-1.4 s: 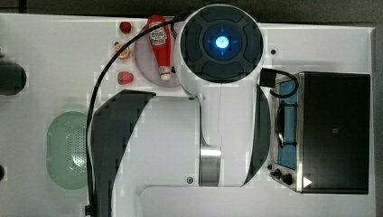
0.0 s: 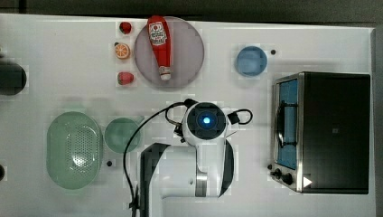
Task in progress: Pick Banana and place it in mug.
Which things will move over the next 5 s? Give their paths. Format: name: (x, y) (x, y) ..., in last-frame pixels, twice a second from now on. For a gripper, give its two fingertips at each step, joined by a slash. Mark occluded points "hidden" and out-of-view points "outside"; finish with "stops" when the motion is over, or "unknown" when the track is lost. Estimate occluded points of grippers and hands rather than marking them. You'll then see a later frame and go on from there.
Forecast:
peeled yellow toy banana: hidden (196, 122) (196, 122) (196, 122) hidden (207, 125) hidden (111, 140) (115, 136) (122, 133) (127, 136)
gripper: (213, 145)/(186, 134) (215, 141)/(190, 136) (217, 139)/(193, 136) (205, 136)/(192, 135) (207, 136)/(195, 135) (216, 133)/(202, 130) (171, 143)/(156, 138) (119, 150)/(105, 144) (108, 151)/(97, 145) (118, 142)/(105, 134) (124, 144)/(100, 129)

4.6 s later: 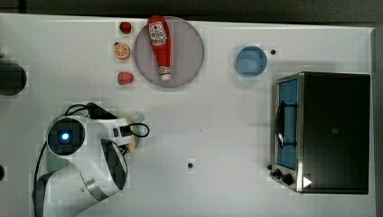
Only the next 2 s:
gripper: (121, 144)/(104, 134) (121, 142)/(97, 127) (149, 140)/(125, 116) (235, 147)/(214, 104) (245, 160)/(227, 118)

